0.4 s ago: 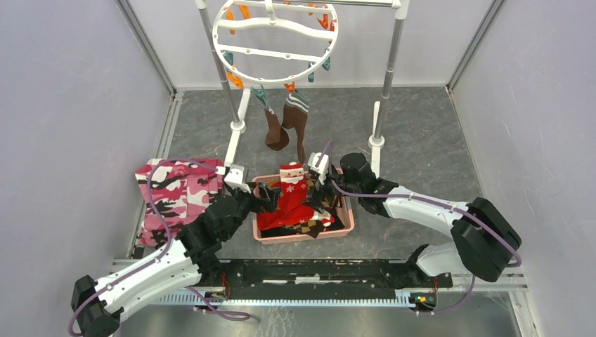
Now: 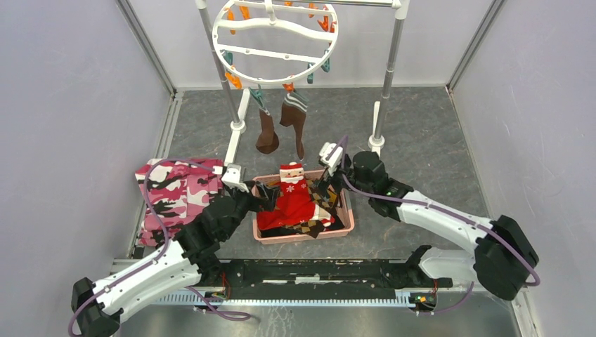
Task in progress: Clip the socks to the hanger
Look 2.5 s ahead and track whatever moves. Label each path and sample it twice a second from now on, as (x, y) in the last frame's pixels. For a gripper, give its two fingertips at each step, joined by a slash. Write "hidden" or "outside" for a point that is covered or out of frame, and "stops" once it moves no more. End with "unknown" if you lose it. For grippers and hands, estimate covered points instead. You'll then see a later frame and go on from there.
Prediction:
robot's left gripper: (255, 181)/(278, 185) (222, 155)/(245, 149) (209, 132)/(229, 125) (208, 134)/(230, 129) (209, 135)/(231, 131) (212, 136)/(233, 132)
robot's right gripper: (310, 185)/(324, 161) (355, 140)/(384, 134) (363, 126)/(395, 124) (360, 127)/(391, 122) stops

